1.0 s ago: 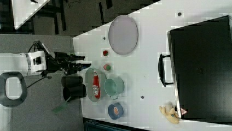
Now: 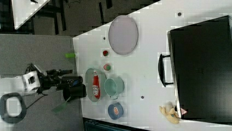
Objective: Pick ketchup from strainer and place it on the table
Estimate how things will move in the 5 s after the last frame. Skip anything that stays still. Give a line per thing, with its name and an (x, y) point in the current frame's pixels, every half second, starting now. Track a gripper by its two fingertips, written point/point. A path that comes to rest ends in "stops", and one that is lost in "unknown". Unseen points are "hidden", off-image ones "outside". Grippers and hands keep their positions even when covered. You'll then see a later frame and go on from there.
red ketchup bottle: (96, 86) (96, 86) (96, 86) (96, 86) (96, 86) (96, 85) (85, 84) (80, 78) (81, 65) (87, 55) (113, 53)
black robot gripper: (72, 71)/(80, 81) (74, 78)/(81, 85) (76, 84)/(83, 88) (83, 89)/(89, 91) (95, 92)/(100, 93) (94, 91)/(99, 92) (83, 92)/(89, 93) (77, 87)/(83, 88) (78, 74)/(84, 77) (84, 64)/(90, 68) (110, 64)/(116, 67)

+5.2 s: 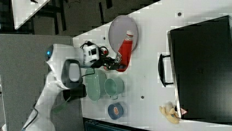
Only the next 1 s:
red ketchup bottle: (124, 53) (132, 60) (141, 67)
black robot gripper: (120, 63)/(126, 67) (124, 66)/(131, 70) (128, 69)/(135, 72)

